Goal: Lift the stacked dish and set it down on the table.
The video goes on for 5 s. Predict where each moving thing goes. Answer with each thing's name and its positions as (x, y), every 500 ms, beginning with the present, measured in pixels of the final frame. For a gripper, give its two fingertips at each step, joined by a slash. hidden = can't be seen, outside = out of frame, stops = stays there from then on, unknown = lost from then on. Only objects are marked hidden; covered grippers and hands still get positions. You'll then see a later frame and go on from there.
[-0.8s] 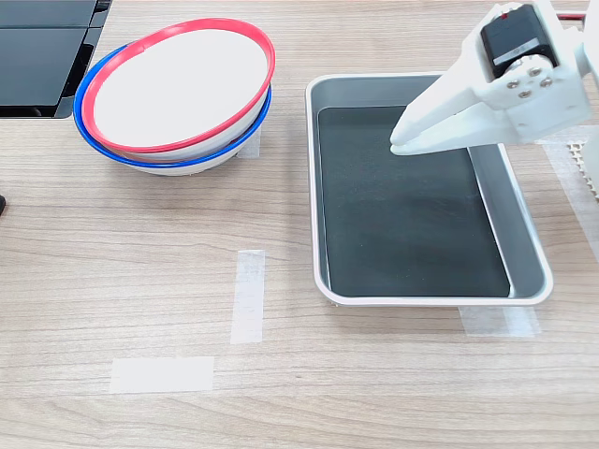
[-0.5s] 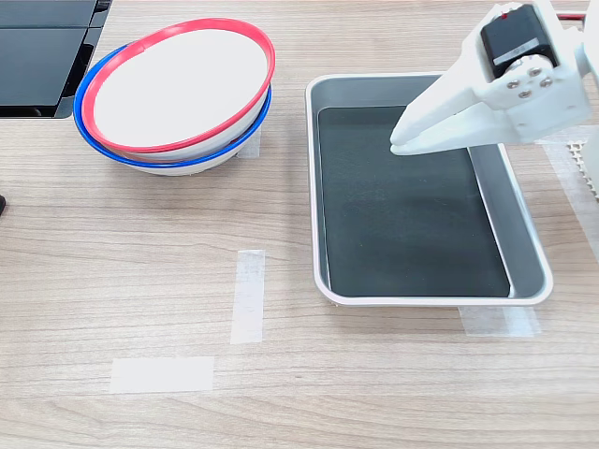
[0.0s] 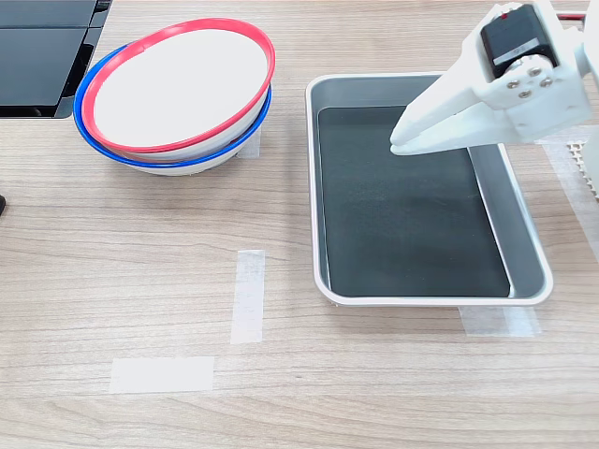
red-rimmed white bowl: (178, 90) (178, 90) (178, 90) (178, 90) (176, 89) (174, 88) (166, 79) (145, 82) (136, 166) (136, 270) (136, 294)
white robot gripper: (391, 141)/(392, 151) (391, 142)/(392, 152) (346, 95)/(364, 111) (301, 48)/(336, 71) (260, 52)/(296, 78) (230, 58)/(264, 85) (241, 60)/(258, 84) (244, 63)/(254, 82) (251, 127)/(261, 143) (246, 212)/(258, 221) (237, 235)/(258, 238)

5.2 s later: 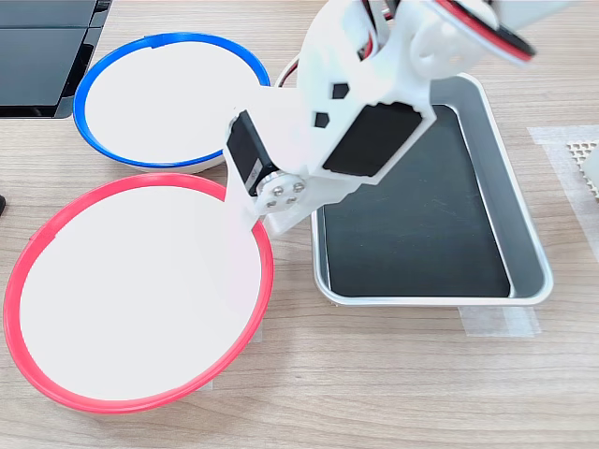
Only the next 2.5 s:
white robot gripper: (236, 236)/(262, 236) (296, 175)/(310, 180) (357, 114)/(358, 124) (375, 110)/(374, 120) (383, 119)/(382, 129) (390, 129)/(390, 138)

